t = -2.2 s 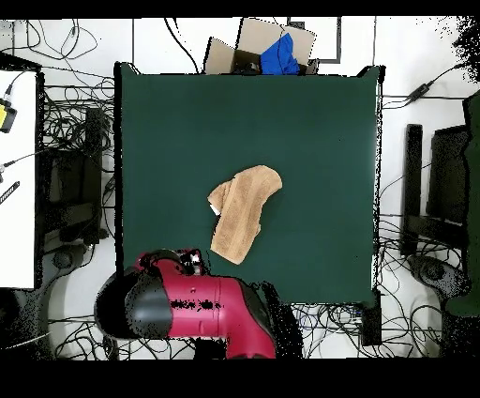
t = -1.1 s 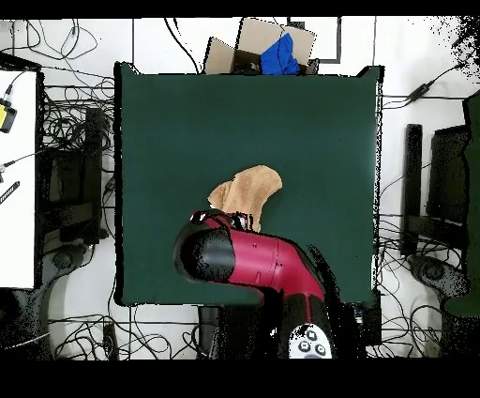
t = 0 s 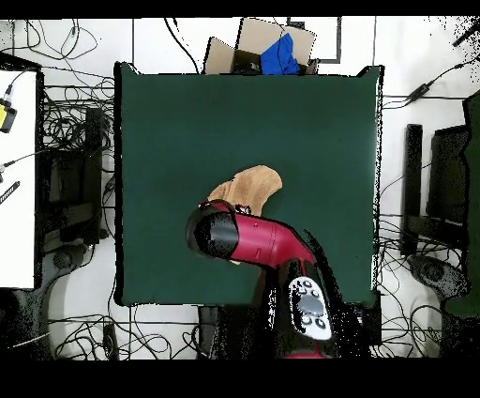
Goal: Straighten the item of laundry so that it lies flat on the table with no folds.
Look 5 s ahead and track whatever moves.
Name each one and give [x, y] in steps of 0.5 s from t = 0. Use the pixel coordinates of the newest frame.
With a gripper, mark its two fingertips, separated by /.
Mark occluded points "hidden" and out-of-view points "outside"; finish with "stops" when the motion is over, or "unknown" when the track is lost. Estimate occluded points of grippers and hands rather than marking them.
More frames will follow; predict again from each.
gripper: [219, 206]/[234, 207] [224, 204]/[238, 205] [228, 205]/[242, 207] [226, 203]/[240, 205] [226, 202]/[240, 204] [225, 201]/[239, 203] [225, 201]/[238, 203] [220, 202]/[233, 203] [205, 205]/[219, 206] stops

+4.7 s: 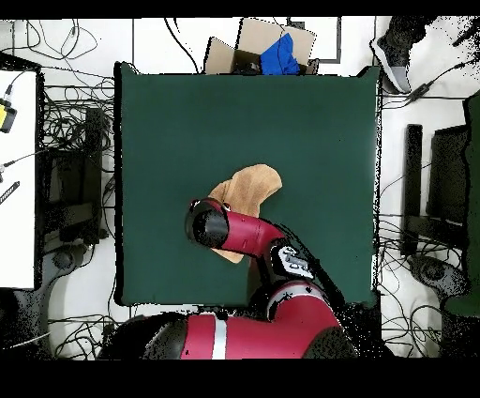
gripper: [204, 205]/[218, 206] [204, 205]/[218, 206] [200, 207]/[214, 207] [203, 203]/[217, 203] [211, 205]/[225, 206] [217, 205]/[231, 207] [225, 214]/[239, 216] [233, 214]/[247, 217] stops

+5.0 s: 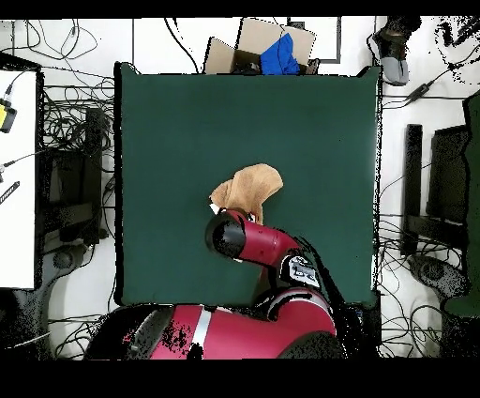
tan towel: [243, 208] [242, 207] [242, 207] [242, 207] [239, 208] [236, 206] [231, 202] [209, 195] [200, 176] [207, 165] [212, 164]
gripper: [234, 212]/[247, 214] [236, 212]/[238, 212] [237, 212]/[238, 212] [236, 211]/[237, 212] [237, 209]/[238, 210] [234, 205]/[236, 206] [230, 201]/[232, 202] [205, 195]/[207, 195] [196, 172]/[197, 173] [203, 161]/[204, 161] [209, 160]/[210, 160]

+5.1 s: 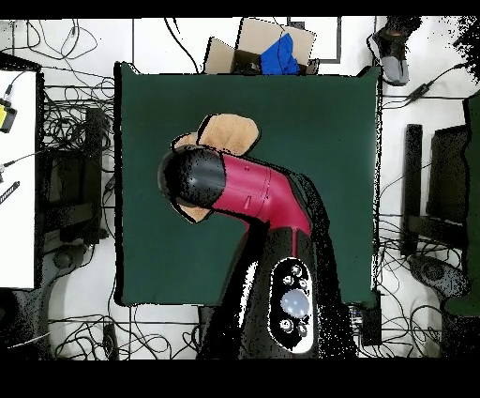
tan towel: [212, 164] [216, 163] [222, 159] stops
gripper: [209, 160]/[210, 160] [209, 161]/[215, 162] [204, 161]/[221, 165] [204, 163]/[221, 167] [197, 169]/[213, 173] [179, 184]/[195, 188] [181, 180]/[196, 186] [198, 163]/[213, 171] [212, 137]/[226, 146] [221, 112]/[235, 121] [224, 96]/[237, 106]

